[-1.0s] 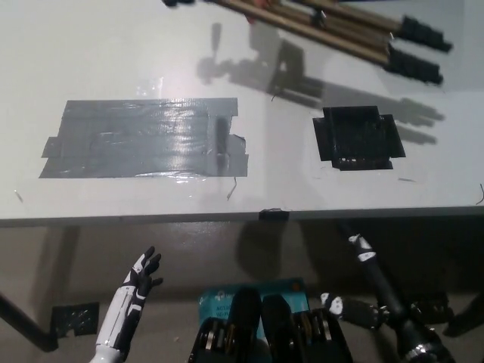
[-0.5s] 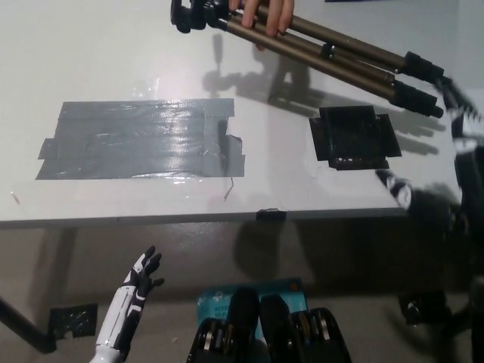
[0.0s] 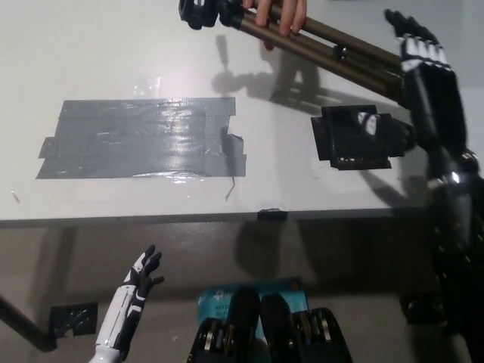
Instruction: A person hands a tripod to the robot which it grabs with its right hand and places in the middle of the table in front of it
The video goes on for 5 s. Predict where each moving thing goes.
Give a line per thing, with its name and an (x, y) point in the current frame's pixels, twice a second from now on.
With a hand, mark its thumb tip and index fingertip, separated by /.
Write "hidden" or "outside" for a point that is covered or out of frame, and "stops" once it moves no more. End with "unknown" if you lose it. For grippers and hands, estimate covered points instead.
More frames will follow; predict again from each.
bronze and black folded tripod: (321, 48) (331, 45) (338, 38) (345, 41) (349, 27) (354, 38) (357, 104) (358, 129) stops
left robot hand: (163, 279)/(154, 246) (164, 273)/(155, 240) (165, 268)/(156, 234) (166, 264)/(157, 231) (167, 262)/(158, 228) (168, 260)/(158, 226) (168, 261)/(158, 227) (168, 261)/(158, 227) (168, 262)/(158, 227) (168, 262)/(158, 227) (162, 259)/(159, 230)
right robot hand: (349, 117)/(387, 11) (324, 107)/(333, 5) (316, 73)/(330, 0) (335, 62)/(344, 12) (342, 42)/(353, 6) (342, 55)/(352, 19) (339, 122)/(343, 66) (328, 149)/(337, 84) (327, 141)/(341, 70) (334, 127)/(361, 25) (327, 260)/(360, 138)
human hand: (269, 48)/(261, 24) (281, 45)/(275, 17) (286, 42)/(277, 17) (296, 46)/(291, 20) (297, 42)/(288, 11) outside outside outside outside outside outside

